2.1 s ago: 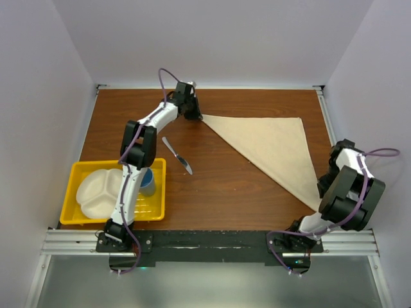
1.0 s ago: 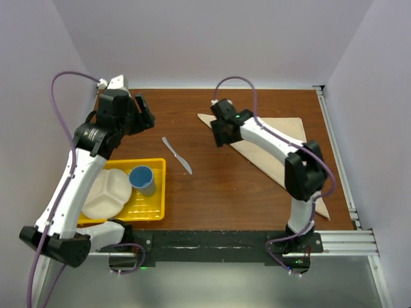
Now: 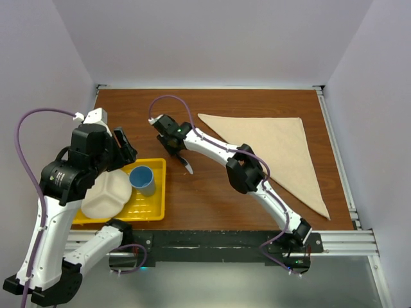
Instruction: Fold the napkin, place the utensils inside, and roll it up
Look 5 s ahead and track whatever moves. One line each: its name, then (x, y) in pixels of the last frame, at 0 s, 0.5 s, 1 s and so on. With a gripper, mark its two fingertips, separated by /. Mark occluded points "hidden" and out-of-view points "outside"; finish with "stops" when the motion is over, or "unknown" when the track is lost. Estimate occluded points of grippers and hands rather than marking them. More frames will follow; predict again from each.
silver table knife: (178, 155) (190, 159) (218, 167) (220, 167) (220, 167) (220, 167) (220, 167) (220, 167) (214, 171) (214, 175) (214, 176)
robot's left gripper: (120, 157)/(136, 151) (122, 153)/(138, 148) (124, 152)/(140, 147) (126, 149)/(142, 145) (136, 151)/(151, 147) (134, 150)/(149, 146) (134, 150)/(149, 146) (132, 150)/(148, 146) (131, 152)/(147, 148) (133, 152)/(148, 148) (136, 152)/(150, 147)
robot's right gripper: (173, 151)/(177, 148) (198, 154)/(198, 154) (226, 176)/(226, 176) (221, 165)/(234, 160) (225, 163)/(226, 149) (223, 165)/(221, 153) (224, 168)/(222, 157) (222, 169)/(222, 164) (216, 171)/(216, 171) (216, 174)/(216, 174) (216, 178)/(220, 171)

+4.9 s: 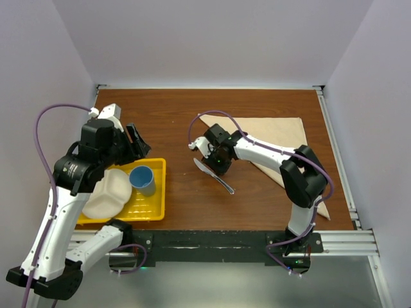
silver table knife: (214, 176) (214, 176) (214, 176) (215, 172) (218, 164) (253, 155) (260, 157) stops
robot's right gripper: (217, 175)/(218, 173) (215, 182)/(219, 174) (217, 181)/(219, 177) (218, 179)/(218, 179) (222, 168)/(222, 168) (262, 160)/(262, 160) (264, 159)/(264, 159) (262, 161)/(262, 161) (261, 161)/(261, 161) (262, 161)/(262, 161) (261, 163)/(265, 159)

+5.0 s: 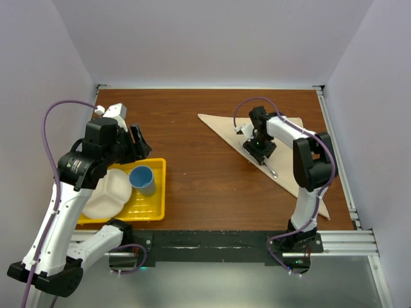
beige cloth napkin: (276, 151) (276, 151) (276, 151) (276, 151) (276, 151) (275, 150) (266, 147) (264, 146) (266, 147) (267, 148) (269, 149)
silver table knife: (258, 159) (258, 159) (258, 159) (258, 159) (258, 159) (257, 159) (249, 157) stops
robot's left gripper: (136, 151)/(150, 148) (157, 147)/(170, 144) (194, 138)/(206, 134) (203, 132)/(212, 126) (201, 126)/(207, 120) (201, 119)/(202, 118) (189, 120)/(189, 120) (186, 116)/(186, 116) (215, 118)/(215, 118) (227, 126)/(227, 126) (250, 138)/(250, 138)
robot's right gripper: (260, 164)/(267, 158) (244, 153)/(260, 147) (245, 160)/(268, 156) (253, 162)/(277, 160) (263, 164)/(288, 163) (264, 164)/(289, 163) (260, 163)/(285, 162) (260, 160)/(285, 159) (264, 154)/(288, 156) (267, 141)/(291, 145) (272, 137)/(297, 142)

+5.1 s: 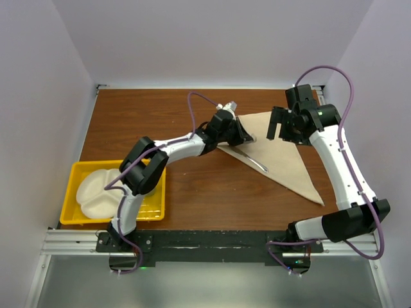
robot's left gripper: (252, 139)/(252, 139) (259, 149)/(259, 149) (264, 156)/(264, 156) (265, 160)/(265, 160) (263, 163)/(263, 163) (261, 163)/(267, 162) (258, 157)/(263, 156) (220, 125)/(227, 124) (189, 133)/(197, 134) (182, 140)/(194, 143) (173, 139)/(186, 143)
robot's right gripper: (272, 138)/(297, 142) (274, 140)/(300, 144) (275, 142)/(300, 147) (275, 145)/(300, 149) (274, 147)/(299, 151) (272, 147)/(296, 151) (269, 149)/(294, 153) (260, 142)/(284, 145) (280, 172)/(300, 181) (309, 196)/(316, 205) (317, 198)/(322, 210)

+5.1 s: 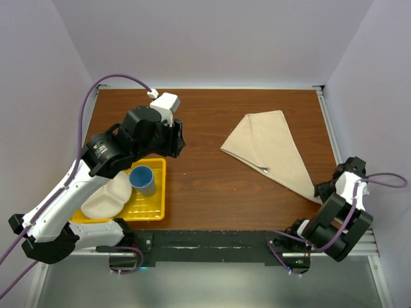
beige cloth napkin: (272, 151) (272, 151) (271, 151) (266, 146) (261, 142) (258, 140) stops
robot's left gripper: (173, 139)/(185, 143) (174, 141)/(186, 145) (173, 141)/(183, 144) (172, 146)/(181, 148) (173, 147)/(182, 149) (173, 147)/(181, 149) (171, 146)/(180, 148) (175, 153)/(185, 155) (209, 151)/(214, 152) (226, 146)/(226, 146) (226, 141)/(226, 141)
robot's right gripper: (316, 197)/(321, 209) (315, 197)/(318, 205) (314, 197)/(314, 197) (282, 145)/(282, 145) (250, 136)/(250, 136) (238, 137)/(238, 137) (232, 139)/(233, 139) (218, 130)/(232, 131) (244, 137)/(250, 139) (234, 143)/(238, 144) (233, 149)/(237, 151)

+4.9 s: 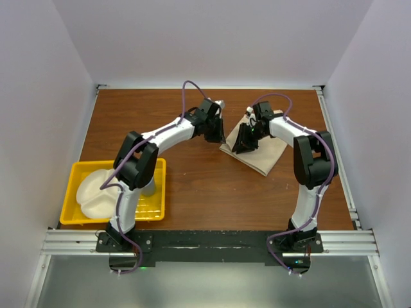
robot's left gripper: (224, 142)/(225, 142) (230, 138)/(231, 138) (232, 137)/(233, 137) (231, 142)/(232, 142) (224, 147)/(224, 147) (223, 142)/(225, 142) (225, 142)/(227, 142) (222, 145)/(224, 145) (221, 147)/(223, 147) (223, 140)/(224, 140) (223, 143)/(225, 143)
robot's right gripper: (233, 151)/(237, 152) (234, 144)/(236, 145) (232, 151)/(233, 151) (249, 152)/(252, 154) (257, 167)/(260, 169) (273, 128)/(279, 132) (285, 138)/(286, 139) (279, 138)/(280, 138) (282, 139)/(283, 140) (283, 136)/(284, 136) (284, 134)/(285, 135)

